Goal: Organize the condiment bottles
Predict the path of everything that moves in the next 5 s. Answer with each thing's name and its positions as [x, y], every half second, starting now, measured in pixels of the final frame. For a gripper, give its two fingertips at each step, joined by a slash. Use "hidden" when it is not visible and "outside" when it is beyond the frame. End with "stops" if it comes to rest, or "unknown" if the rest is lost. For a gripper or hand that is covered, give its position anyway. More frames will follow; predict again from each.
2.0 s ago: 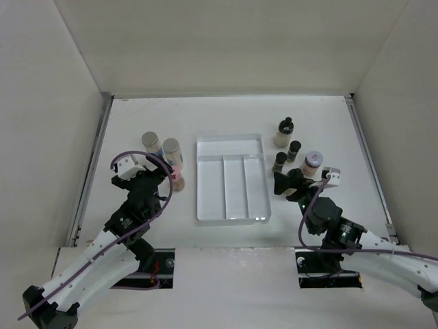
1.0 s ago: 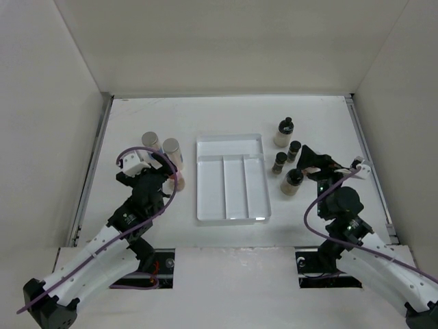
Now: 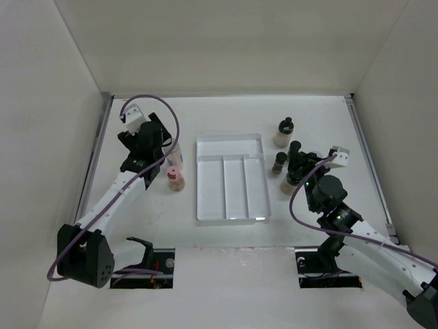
robot's left gripper: [138, 139]/[157, 128] [139, 139]/[158, 128] [142, 145]/[156, 137] [144, 129]/[157, 121] [200, 110]/[216, 106] [206, 124]/[221, 122] [200, 135]/[215, 134] [193, 131]/[216, 128] [155, 138]/[179, 129] [161, 149]/[175, 144] [159, 118]/[175, 113]
robot's right gripper: [291, 149]/[300, 151] [285, 149]/[300, 153] [285, 149]/[301, 152] [284, 149]/[300, 153] [285, 149]/[301, 152] [285, 149]/[300, 152] [284, 149]/[300, 153] [284, 149]/[301, 153] [282, 149]/[301, 153] stops

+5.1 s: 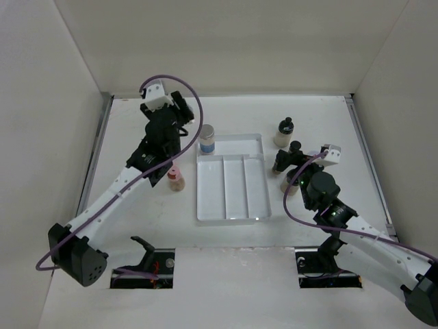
short white-lidded jar: [311, 164] [311, 164] [311, 164] [311, 164] [311, 164] [311, 164] [311, 164] hidden hidden hidden [253, 141]
robot's left gripper: [167, 106]/[184, 100] [224, 118]/[240, 118] [227, 125]/[242, 126] [222, 132]/[240, 133] [216, 120]/[240, 120] [183, 153]/[204, 152] [202, 164]/[224, 168] [212, 169]/[233, 175] [207, 166]/[228, 170] [198, 164]/[219, 167] [199, 164]/[220, 167]
robot's right gripper: [280, 150]/[300, 154] [282, 149]/[302, 153] [283, 148]/[302, 153] [283, 148]/[302, 153] [283, 148]/[302, 153] [298, 147]/[309, 151] [305, 147]/[327, 157] [304, 156]/[321, 164] [320, 138]/[335, 147] [255, 126]/[272, 127] [246, 134]/[261, 134]

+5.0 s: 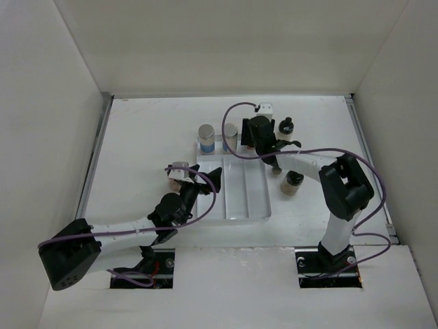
black-capped bottle of white powder: [284, 132] [284, 132] [284, 132] [283, 133] [282, 134] [264, 145] [245, 158] [235, 164] stops
black-capped bottle of tan powder: [292, 182] [292, 182] [292, 182] [292, 182] [292, 182] [292, 182] [292, 182] hidden [292, 182] [287, 179] [281, 173]
robot's right gripper: [246, 134]/[261, 134] [244, 129]/[264, 130] [282, 108]/[304, 115] [279, 120]/[299, 124] [281, 123]/[294, 126] [285, 106]/[301, 109] [234, 149]/[249, 147] [225, 153]/[245, 150] [277, 146]/[301, 151] [285, 173]/[308, 179] [289, 169]/[305, 173]

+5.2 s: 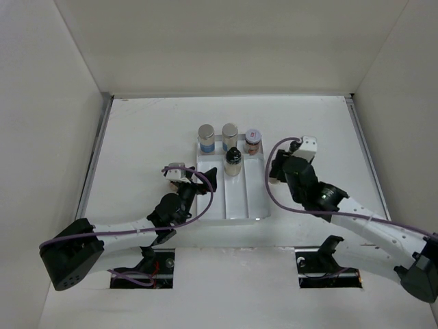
black-capped bottle of tan powder: [278, 170] [239, 173] [234, 177] stops
small black-lidded spice jar: hidden [279, 162] [279, 162] [279, 162] [279, 162] [270, 161] [249, 176] [237, 188] stops
robot's right gripper: [273, 161]/[290, 163] [230, 167]/[246, 164] [224, 167]/[246, 163] [273, 150]/[294, 155] [274, 154]/[290, 157] [274, 151]/[285, 153] [243, 170]/[253, 168] [228, 180]/[239, 178] [229, 181]/[240, 178] [226, 183]/[247, 179] [281, 151]/[302, 158]

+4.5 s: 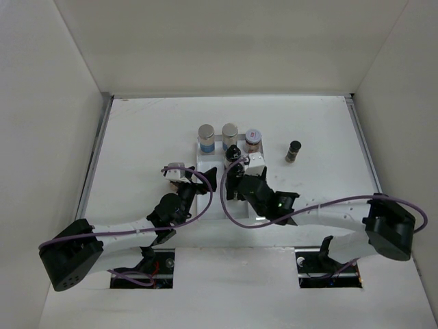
small black-lidded spice jar: [293, 151] [293, 151] [293, 151] [293, 151] [293, 151] [283, 161] [255, 192] hidden hidden [237, 206] [237, 206]
robot's left gripper: [194, 166]/[215, 167] [194, 166]/[215, 167] [194, 166]/[215, 167] [195, 167]/[216, 168] [195, 167]/[216, 168] [194, 167]/[216, 168] [194, 166]/[215, 167] [193, 165]/[214, 166] [193, 166]/[214, 167] [187, 162]/[209, 161] [165, 161]/[188, 156]
robot's right gripper: [226, 183]/[247, 179] [281, 151]/[302, 158] [288, 144]/[308, 152] [289, 140]/[301, 144] [290, 141]/[300, 144] [283, 140]/[294, 143] [246, 186]/[257, 184] [233, 197]/[243, 194] [229, 200]/[240, 197] [229, 192]/[250, 186] [266, 161]/[283, 162]

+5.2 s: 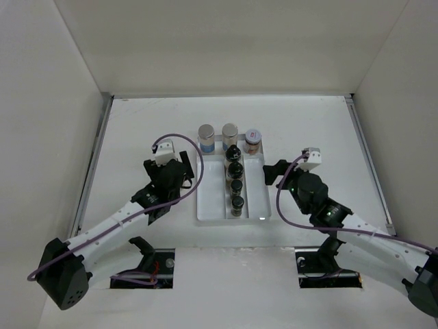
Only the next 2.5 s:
robot's left gripper: [162, 168]/[184, 163] [168, 170]/[179, 167] [180, 158]/[192, 155] [203, 154]/[214, 154] [206, 155]/[218, 154] [189, 157]/[215, 155]
robot's right gripper: [264, 166]/[283, 166] [263, 164]/[282, 165] [263, 164]/[281, 165] [262, 165]/[281, 166] [263, 163]/[281, 164] [272, 158]/[293, 162]

